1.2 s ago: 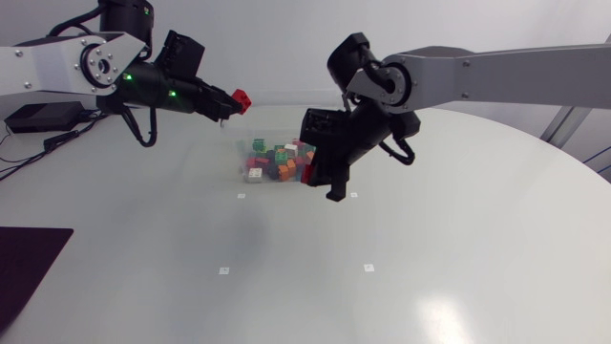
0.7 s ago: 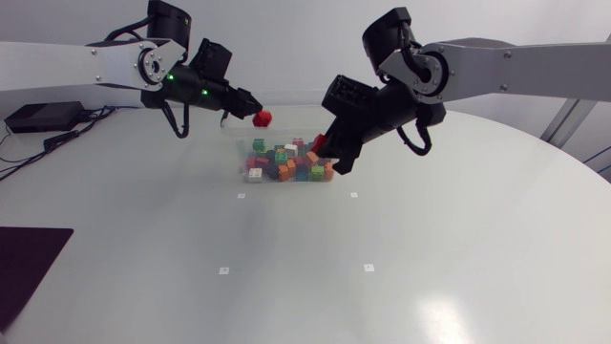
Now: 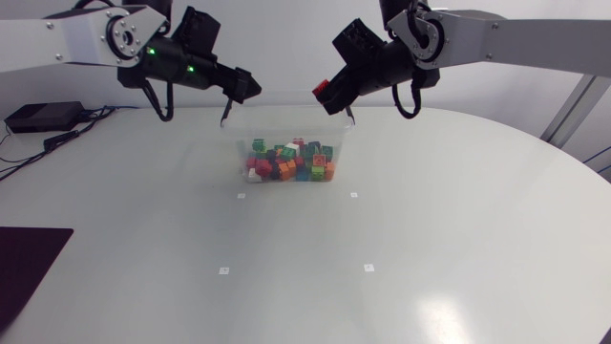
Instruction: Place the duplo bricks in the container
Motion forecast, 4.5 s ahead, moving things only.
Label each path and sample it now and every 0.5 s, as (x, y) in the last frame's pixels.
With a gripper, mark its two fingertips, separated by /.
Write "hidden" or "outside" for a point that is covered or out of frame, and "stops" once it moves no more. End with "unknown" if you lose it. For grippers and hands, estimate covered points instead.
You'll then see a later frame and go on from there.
red duplo brick: (322, 90) (309, 124) (297, 158) (303, 163) stops
robot's left gripper: (234, 83)/(263, 96) (212, 74)/(245, 90) (182, 79)/(218, 97) (152, 85)/(193, 107) (112, 85)/(163, 109) (85, 102)/(142, 124) (65, 128)/(125, 148) (53, 154)/(116, 171) (62, 183)/(121, 195) (77, 209)/(130, 214)
robot's right gripper: (317, 102)/(325, 94) (305, 95)/(314, 88) (294, 109)/(317, 90) (333, 92)/(365, 70) (382, 93)/(425, 69) (429, 111)/(479, 89) (460, 136)/(517, 115) (478, 158)/(542, 139) (484, 183)/(547, 172) (479, 209)/(535, 206)

